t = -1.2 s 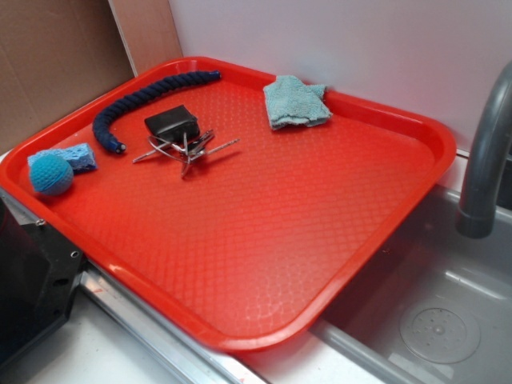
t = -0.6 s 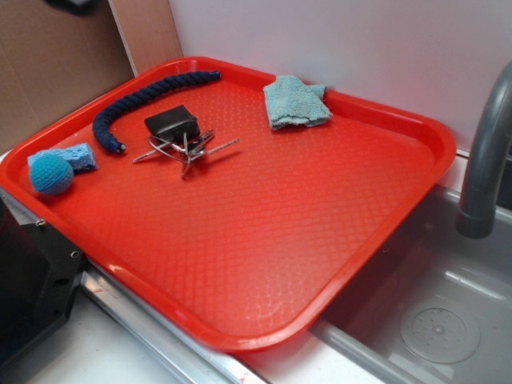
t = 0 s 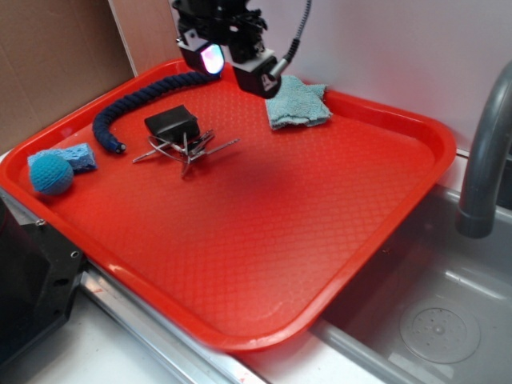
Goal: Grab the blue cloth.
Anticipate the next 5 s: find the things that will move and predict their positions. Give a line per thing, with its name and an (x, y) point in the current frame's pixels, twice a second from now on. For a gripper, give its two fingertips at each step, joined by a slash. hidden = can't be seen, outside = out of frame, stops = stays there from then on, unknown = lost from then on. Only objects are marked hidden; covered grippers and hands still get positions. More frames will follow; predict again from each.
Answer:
light blue cloth: (297, 102) (297, 103) (297, 104) (298, 103) (298, 101) (298, 99) (298, 99) (297, 100) (297, 102) (295, 105) (291, 92)
robot's right gripper: (212, 72)/(255, 86) (244, 96)/(286, 109) (268, 109)/(310, 120) (258, 125)/(280, 136) (276, 95)/(291, 100) (241, 61)/(278, 72) (239, 70)/(281, 81) (264, 93)/(305, 106) (267, 107)/(301, 121) (269, 118)/(283, 126) (271, 101)/(282, 106)

